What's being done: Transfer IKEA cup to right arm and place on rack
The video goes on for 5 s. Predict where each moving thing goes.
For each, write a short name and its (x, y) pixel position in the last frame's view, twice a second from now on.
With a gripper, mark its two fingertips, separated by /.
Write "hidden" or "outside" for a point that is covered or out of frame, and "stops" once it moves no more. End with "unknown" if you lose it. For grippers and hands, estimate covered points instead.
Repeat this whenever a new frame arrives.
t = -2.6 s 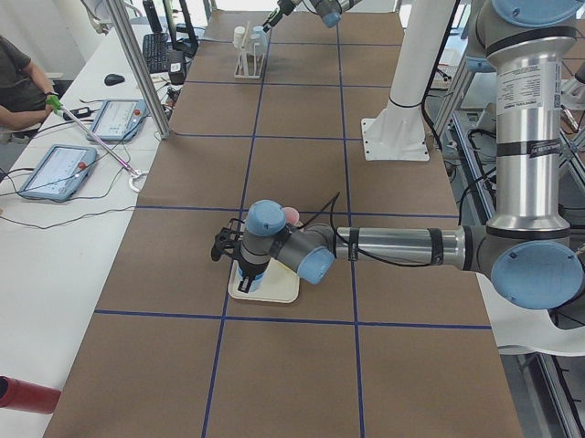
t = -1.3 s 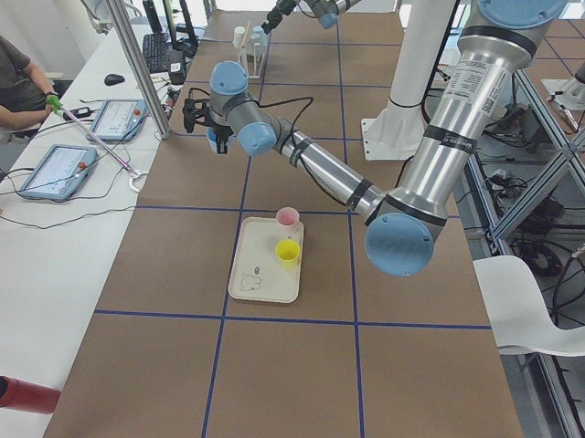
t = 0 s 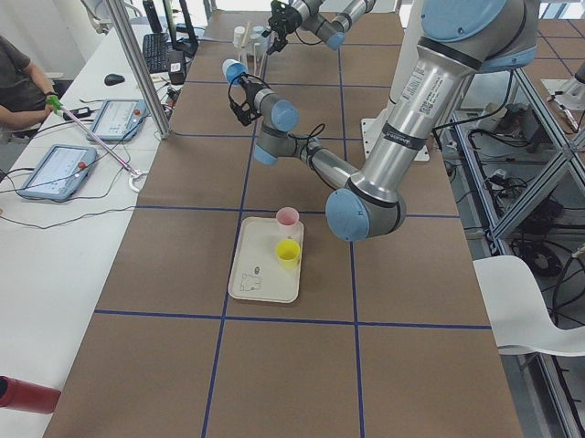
light blue cup: (234, 71) (237, 61) (244, 56) (252, 53) (259, 50) (264, 50) (268, 49) (264, 48) (250, 40) (238, 33) (234, 25)
robot's left gripper: (241, 81)/(240, 80) (244, 68)/(243, 68) (252, 66)/(251, 65) (261, 63)/(261, 63) (267, 58)/(267, 58) (272, 58)/(272, 58) (275, 57)/(275, 56) (279, 60)/(272, 54) (278, 65)/(266, 50) (257, 85)/(248, 64) (232, 114)/(227, 89)
robot's right gripper: (264, 39)/(268, 55) (265, 41)/(269, 59) (263, 41)/(268, 60) (261, 40)/(266, 59) (260, 42)/(266, 60) (260, 42)/(265, 60) (260, 42)/(265, 60) (257, 43)/(261, 57) (244, 32)/(248, 46) (229, 27)/(233, 35) (225, 15)/(229, 13)

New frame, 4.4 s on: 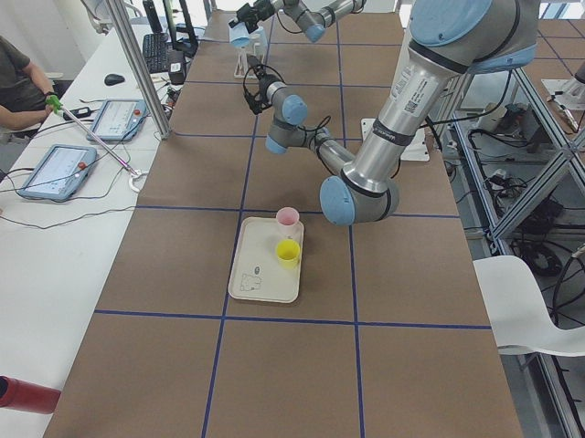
light blue cup: (239, 35) (235, 27) (232, 18) (230, 19) (231, 24) (234, 29) (235, 34) (236, 39) stops
robot's left gripper: (261, 80)/(251, 60) (237, 109)/(231, 85) (210, 133)/(210, 104) (201, 155)/(205, 126) (201, 161)/(206, 132) (201, 162)/(206, 133) (202, 163)/(206, 134) (202, 163)/(207, 134) (202, 163)/(207, 134) (199, 168)/(205, 138) (205, 219)/(216, 191)
robot's right gripper: (231, 28)/(235, 37) (225, 17)/(229, 17) (224, 14)/(227, 7) (223, 22)/(226, 15) (224, 26)/(226, 19) (227, 31)/(229, 24) (230, 35)/(232, 28) (232, 36)/(234, 28) (232, 36)/(235, 26) (231, 25)/(233, 16) (241, 14)/(243, 8)

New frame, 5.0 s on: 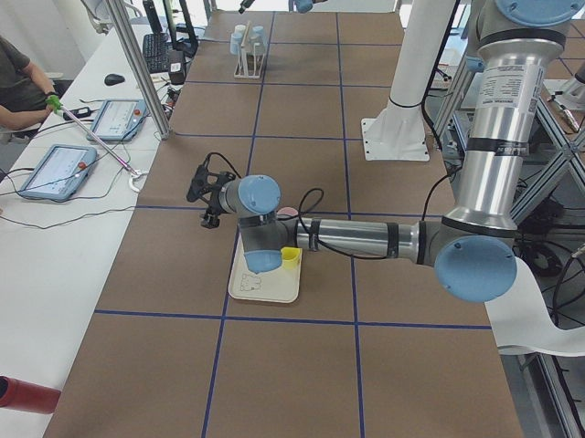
robot's left gripper: (205, 218)/(216, 190) (245, 271)/(258, 244) (281, 273)/(293, 248) (287, 271)/(298, 247) (276, 271)/(289, 249) (271, 270)/(286, 249) (268, 272)/(282, 251) (268, 271)/(278, 255) (269, 270)/(280, 253) (273, 270)/(283, 254) (279, 269)/(286, 258)

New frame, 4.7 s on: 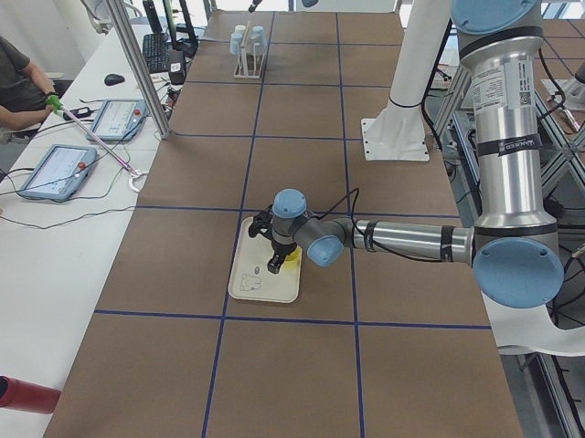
yellow cup: (288, 254) (288, 254) (288, 253) (289, 253) (283, 247) (253, 214) (223, 181) (211, 144) (217, 105) (227, 72) (242, 46)
robot's left gripper: (276, 271)/(286, 255) (281, 267)/(286, 259) (284, 265)/(287, 260) (286, 262)/(286, 261) (277, 258)/(277, 258) (234, 229)/(234, 228) (214, 185)/(215, 184) (214, 157)/(213, 156) (219, 117)/(219, 117) (233, 80)/(233, 80) (250, 56)/(249, 56)
robot's right gripper: (250, 14)/(253, 13) (250, 14)/(253, 13) (250, 14)/(253, 13) (250, 14)/(253, 13) (250, 14)/(253, 13) (250, 14)/(253, 13) (250, 13)/(253, 13) (251, 16)/(255, 20) (249, 15)/(255, 25) (252, 13)/(256, 29) (260, 19)/(263, 37)

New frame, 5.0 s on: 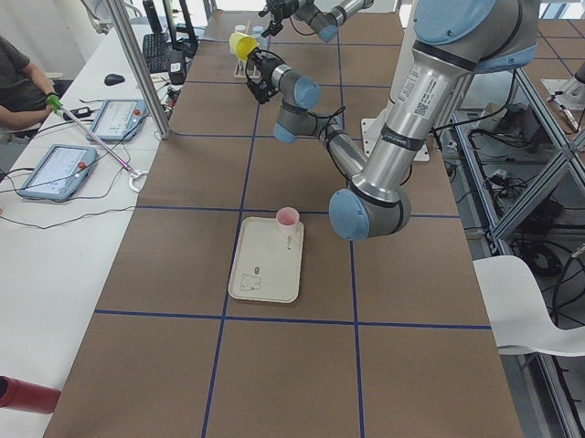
yellow cup: (242, 46) (242, 41) (243, 36) (250, 32) (256, 29) (259, 29) (261, 29) (261, 29) (261, 29) (261, 29) (253, 28)
robot's left gripper: (250, 56)/(249, 56) (247, 50)/(246, 49) (252, 45)/(251, 45) (260, 40)/(260, 39) (263, 38)/(262, 38) (266, 37)/(266, 37) (269, 36)/(269, 35) (268, 36)/(268, 35) (268, 37)/(268, 36) (268, 37)/(268, 36) (275, 41)/(264, 29)

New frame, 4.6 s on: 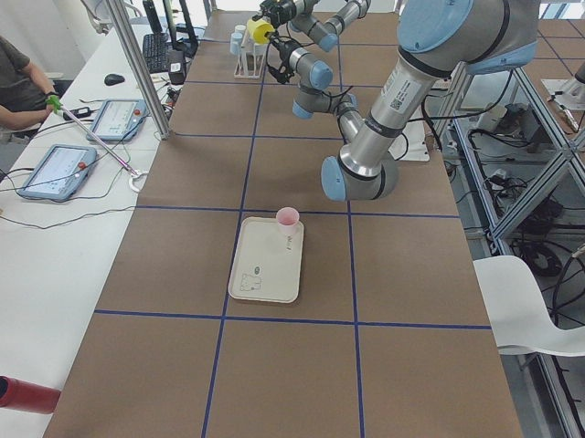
yellow cup: (261, 29) (252, 28) (243, 27) (235, 26) (240, 25) (245, 25) (250, 24) (252, 30) (253, 36) (256, 47) (257, 52)
robot's left gripper: (269, 37)/(267, 35) (275, 41)/(264, 29) (275, 42)/(264, 25) (264, 57)/(256, 36) (257, 70)/(251, 45) (253, 79)/(248, 54) (253, 83)/(248, 59) (253, 85)/(248, 60) (254, 88)/(248, 63) stops
robot's right gripper: (254, 21)/(257, 40) (251, 21)/(253, 37) (241, 23)/(243, 37) (230, 22)/(233, 27) (231, 18)/(236, 14) (238, 25)/(243, 19) (245, 27)/(249, 20) (249, 35)/(252, 27) (249, 39)/(253, 31) stops

